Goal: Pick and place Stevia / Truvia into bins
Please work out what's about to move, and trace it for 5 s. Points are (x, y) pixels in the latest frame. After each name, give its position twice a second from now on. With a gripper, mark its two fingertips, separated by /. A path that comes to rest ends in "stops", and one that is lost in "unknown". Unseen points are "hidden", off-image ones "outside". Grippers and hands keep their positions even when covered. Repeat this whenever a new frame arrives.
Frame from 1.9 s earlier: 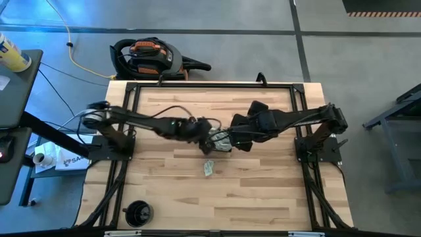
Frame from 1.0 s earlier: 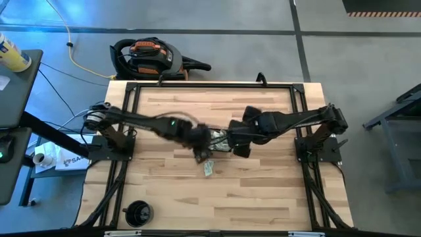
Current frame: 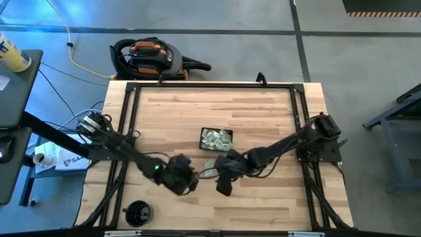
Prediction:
green sweetener packet: (208, 169) hidden (218, 170) hidden hidden hidden hidden hidden (217, 167) stops
green sweetener packet: (209, 166) hidden (219, 169) hidden (223, 164) (223, 164) (223, 164) hidden hidden hidden hidden
robot's left gripper: (194, 170)/(198, 174) (209, 165)/(212, 169) (221, 167)/(224, 172) (190, 172)/(193, 177) (172, 179)/(176, 183) stops
robot's right gripper: (214, 182)/(219, 171) (226, 174)/(230, 161) (228, 172)/(233, 159) (227, 179)/(222, 166) (223, 183)/(215, 174) (221, 179)/(216, 174) (221, 178)/(216, 171) (221, 174)/(220, 173) (207, 154)/(207, 154) (216, 145)/(216, 144) (215, 143)/(213, 138)

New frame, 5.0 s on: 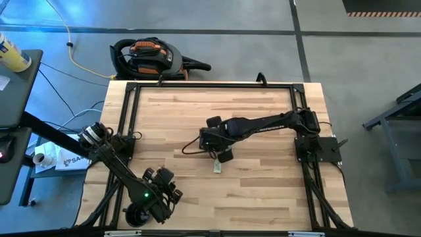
robot's left gripper: (170, 178)/(175, 182) (179, 177)/(184, 180) (208, 163)/(215, 168) (210, 164)/(219, 169) (207, 164)/(216, 169) (202, 166)/(202, 167) (217, 149)/(217, 149) (216, 139)/(217, 141) (218, 135)/(223, 140) (223, 143)/(229, 151) (246, 143)/(248, 151)
robot's right gripper: (215, 143)/(213, 138) (228, 153)/(226, 143) (260, 145)/(263, 136) (268, 143)/(270, 133) (272, 142)/(274, 132) (271, 142)/(274, 132) (271, 137)/(274, 128) (271, 136)/(274, 127) (271, 136)/(274, 127) (268, 143)/(269, 133) (292, 150)/(285, 142)

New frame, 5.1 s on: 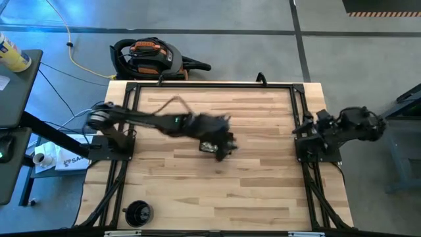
robot's left gripper: (238, 141)/(240, 149) (192, 140)/(192, 147) (170, 138)/(170, 145) (167, 134)/(166, 141) (167, 136)/(166, 143) (167, 136)/(166, 144) stops
robot's right gripper: (295, 144)/(289, 136) (292, 129)/(291, 122) (293, 122)/(292, 115) (295, 127)/(294, 118) (290, 127)/(288, 118) (274, 133)/(272, 125) (266, 134)/(266, 127) (264, 133)/(264, 126) (265, 140)/(265, 133) (268, 155)/(265, 146) (265, 146)/(264, 136)

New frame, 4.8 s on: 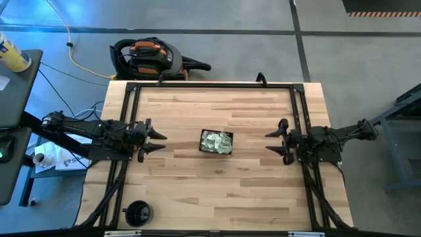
robot's left gripper: (167, 139)/(165, 147) (167, 138)/(165, 147) (167, 138)/(165, 147) (163, 127)/(164, 134) (157, 126)/(158, 133) (164, 127)/(165, 133) (167, 130)/(166, 138) (166, 135)/(165, 145) stops

